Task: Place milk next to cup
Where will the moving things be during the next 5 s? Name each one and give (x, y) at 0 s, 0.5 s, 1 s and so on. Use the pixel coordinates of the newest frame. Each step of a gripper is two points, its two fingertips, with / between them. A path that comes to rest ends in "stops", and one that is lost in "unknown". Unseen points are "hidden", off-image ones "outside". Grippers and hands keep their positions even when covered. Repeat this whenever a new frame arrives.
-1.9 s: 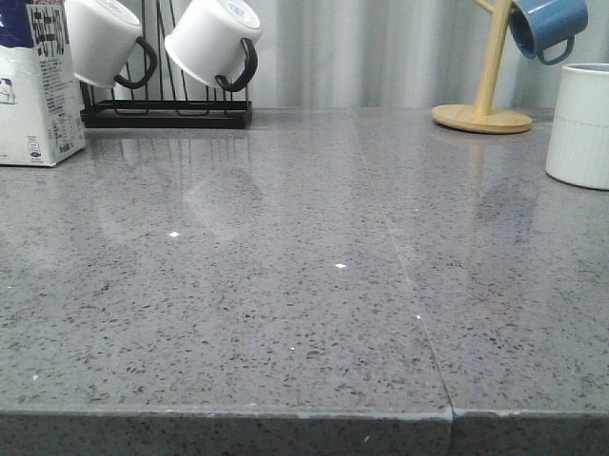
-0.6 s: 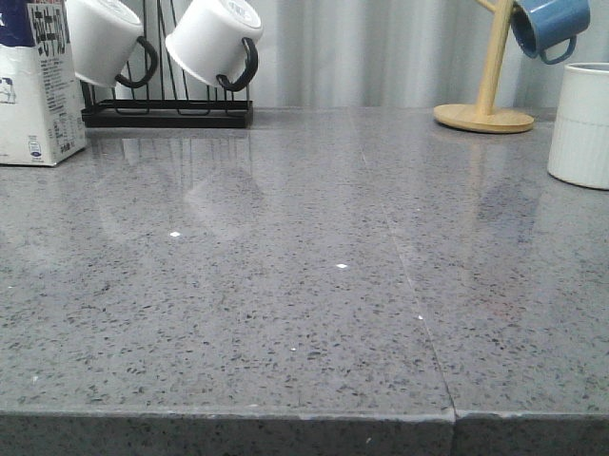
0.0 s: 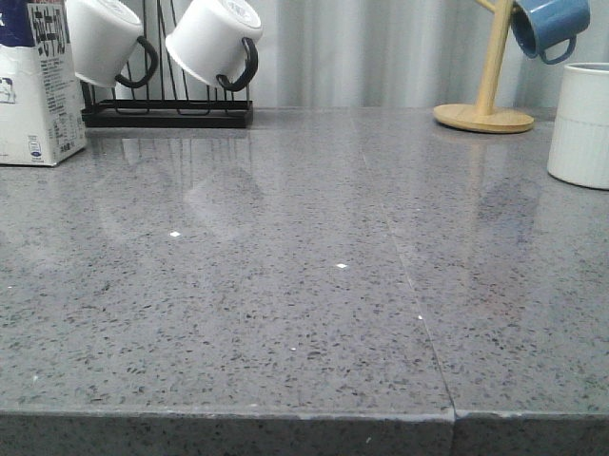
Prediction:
white HOME mug: (599, 126) (599, 126) (598, 126) (593, 121) (569, 82) (431, 62) (335, 96) (323, 126) stops
robot's right gripper: outside outside outside outside outside (448, 54)/(451, 54) (358, 130)/(362, 130) (354, 139)/(374, 135) (417, 97)/(438, 93) outside outside

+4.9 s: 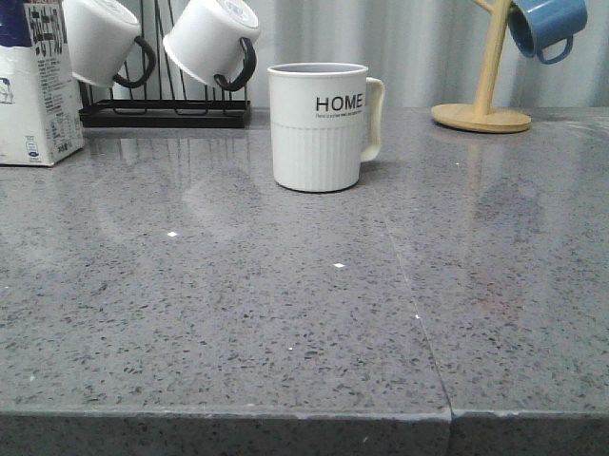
blue and white milk carton: (27, 73) (27, 73) (27, 73) (27, 73) (26, 73) (39, 56) (125, 57) (199, 74) (218, 80) stops
robot's left gripper: outside outside outside outside outside/(29, 40) outside/(24, 28) outside (180, 34)/(229, 25) (175, 42)/(242, 28) (123, 5)/outside outside

